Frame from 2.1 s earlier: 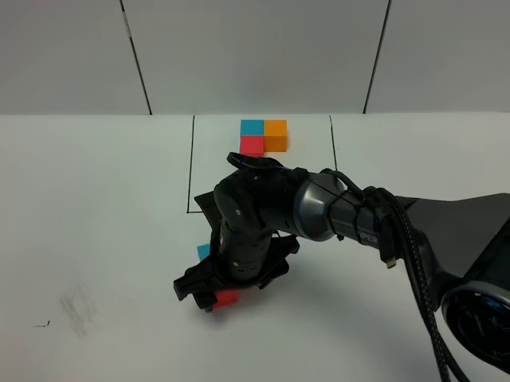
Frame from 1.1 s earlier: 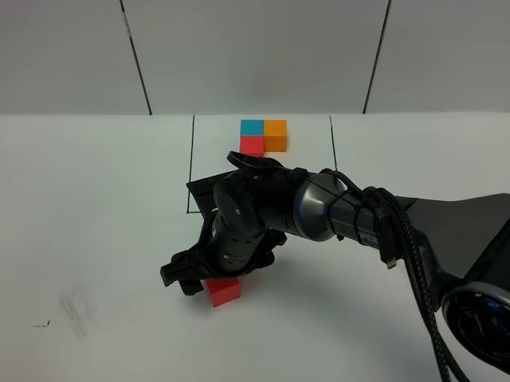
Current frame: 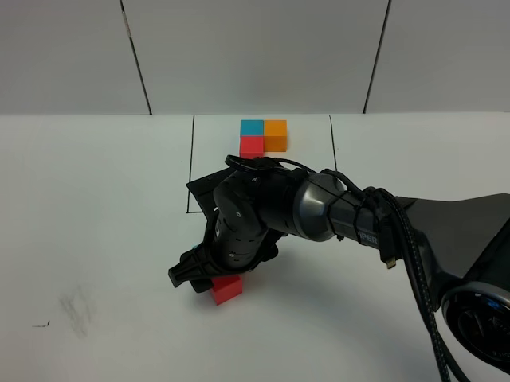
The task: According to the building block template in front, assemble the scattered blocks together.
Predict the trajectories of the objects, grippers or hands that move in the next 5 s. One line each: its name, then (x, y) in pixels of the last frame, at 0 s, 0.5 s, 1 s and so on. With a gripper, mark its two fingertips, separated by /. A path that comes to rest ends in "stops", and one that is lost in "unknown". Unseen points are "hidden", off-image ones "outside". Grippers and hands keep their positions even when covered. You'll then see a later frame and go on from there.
red cube: (224, 284) (226, 284) (227, 281) (227, 280) (236, 270) (262, 245) (267, 243) (259, 242) (248, 247) (242, 253) (242, 256)
black robot gripper: (203, 290)/(268, 260) (211, 297)/(251, 276) (215, 296)/(243, 281) (215, 295)/(243, 280) (223, 283)/(253, 270) (245, 257)/(278, 248) (250, 254)/(284, 248) (241, 253)/(275, 248) (231, 257)/(265, 253) (226, 263)/(259, 259) (226, 267)/(259, 262)

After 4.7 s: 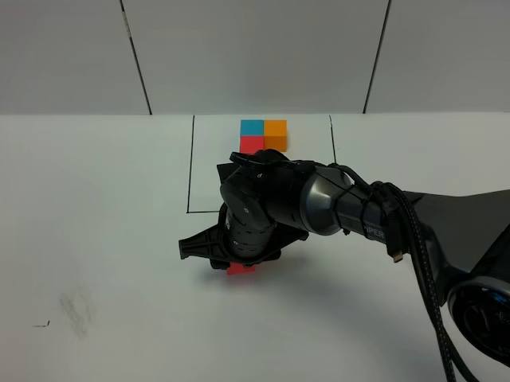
red cube: (240, 255) (244, 257) (249, 259) stops
black robot gripper: (224, 266)/(257, 261) (228, 268)/(261, 263) (233, 270)/(266, 264) (237, 271)/(269, 266) (223, 274)/(277, 264) (209, 278)/(285, 263) (219, 256)/(304, 237) (229, 232)/(324, 211) (388, 161)/(436, 144) outside outside

